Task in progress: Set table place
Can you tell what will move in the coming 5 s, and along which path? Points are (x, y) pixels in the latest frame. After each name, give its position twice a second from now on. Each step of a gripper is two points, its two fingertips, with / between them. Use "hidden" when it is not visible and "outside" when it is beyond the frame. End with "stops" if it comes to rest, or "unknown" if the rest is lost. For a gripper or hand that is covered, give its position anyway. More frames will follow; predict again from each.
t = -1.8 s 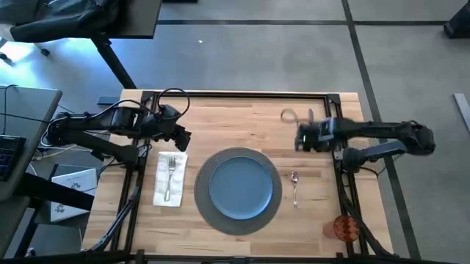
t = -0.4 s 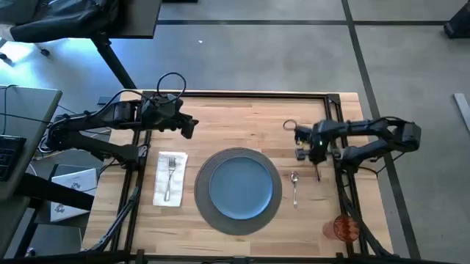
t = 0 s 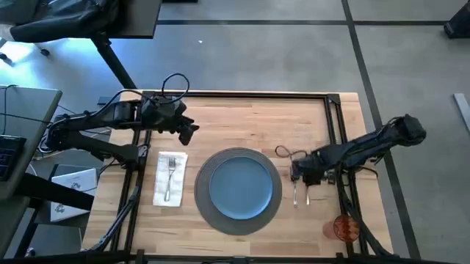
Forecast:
silver table knife: (307, 177) (304, 191) (303, 191) (303, 191) (303, 191) (303, 191) (303, 191) (303, 191) (303, 191) stops
small silver spoon: (295, 188) (295, 188) (295, 188) (295, 188) (287, 187) (279, 187) (273, 186) stops
right gripper: (305, 181)/(309, 181) (302, 194)/(305, 194) (297, 190)/(308, 190) (291, 186)/(300, 186) (284, 186)/(291, 186) (277, 185)/(282, 185) (274, 184)/(280, 184) (289, 184)/(299, 184) (297, 190)/(307, 190) (297, 191)/(305, 191) (296, 192)/(302, 192)

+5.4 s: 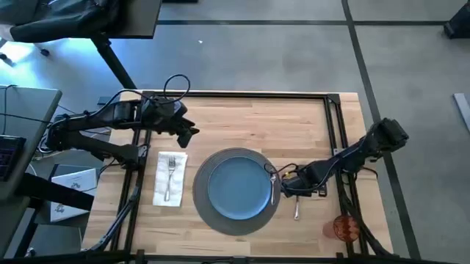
silver table knife: (298, 193) (296, 187) (294, 181) (295, 178) (293, 180) (287, 181) stops
silver fork: (170, 178) (170, 178) (170, 178) (170, 178) (170, 178) (170, 178) (170, 178) (170, 178) (170, 177) (171, 174) (178, 173)
left gripper: (185, 147)/(183, 148) (185, 148)/(183, 149) (184, 149)/(182, 149) (182, 155)/(180, 156) (181, 160)/(179, 160) (181, 160)/(179, 161) (180, 161)/(177, 162) (177, 163)/(174, 164) (176, 165)/(174, 166) (180, 167)/(178, 168) (185, 166)/(183, 167)
right gripper: (296, 193)/(300, 193) (294, 187)/(298, 188) (292, 182)/(296, 182) (292, 181)/(296, 181) (290, 182)/(294, 182) (285, 181)/(289, 182) (282, 180)/(288, 180) (280, 179)/(288, 179) stops

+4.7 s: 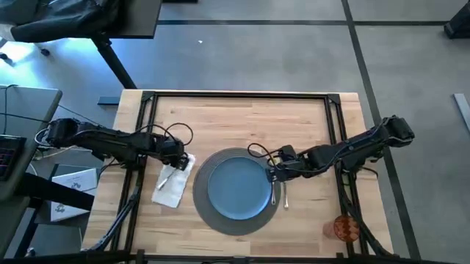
silver fork: (172, 173) (181, 172) (183, 174) (187, 176) (185, 179) (185, 179) (187, 178) stops
white folded napkin: (173, 178) (178, 177) (179, 177) (184, 179) stops
left gripper: (182, 168)/(180, 169) (187, 165)/(184, 166) (175, 179)/(173, 180) (181, 180)/(178, 180) (178, 183)/(175, 184) (174, 184)/(171, 185) (176, 183)/(174, 183) (177, 182)/(175, 182) (177, 192)/(175, 193) (175, 197)/(173, 198) (175, 198)/(173, 199)
right gripper: (278, 178)/(289, 178) (278, 178)/(289, 178) (278, 178)/(289, 178) (278, 178)/(289, 178) (278, 178)/(289, 178) (278, 178)/(289, 178) (278, 178)/(289, 178) (279, 178)/(289, 177) (283, 174)/(293, 170) (298, 174)/(305, 166) (319, 204)/(322, 193)

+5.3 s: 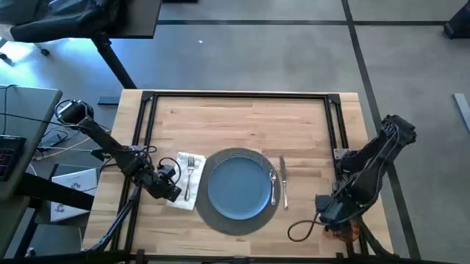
translucent red cup: (342, 229) (342, 229) (313, 195) (298, 124) (289, 111) stops
left gripper: (175, 198)/(173, 199) (175, 198)/(173, 199) (175, 198)/(173, 199) (176, 197)/(174, 198) (177, 195)/(175, 196) (179, 193)/(176, 193) (179, 192)/(177, 192) (180, 191)/(178, 191) (185, 190)/(184, 191) (189, 186)/(189, 188) (191, 184)/(190, 186)
right gripper: (333, 226)/(333, 215) (336, 227)/(334, 220) (311, 195)/(309, 189) (298, 122)/(296, 116) (291, 106)/(288, 101) (291, 104)/(289, 99) (308, 113)/(304, 107) (325, 122)/(319, 114) (342, 135)/(339, 127) (310, 134)/(307, 128) (300, 138)/(299, 134)

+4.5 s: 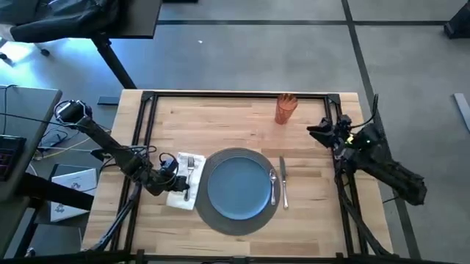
left gripper: (189, 186)/(189, 188) (191, 184)/(190, 186) (192, 182)/(191, 184) (193, 172)/(193, 175) (196, 162)/(196, 164) (198, 154)/(198, 155) (194, 148)/(194, 150) (188, 149)/(188, 151) stops
right gripper: (310, 134)/(307, 128) (300, 138)/(299, 134) (300, 161)/(297, 156) (299, 161)/(297, 154) (297, 155)/(296, 146) stops

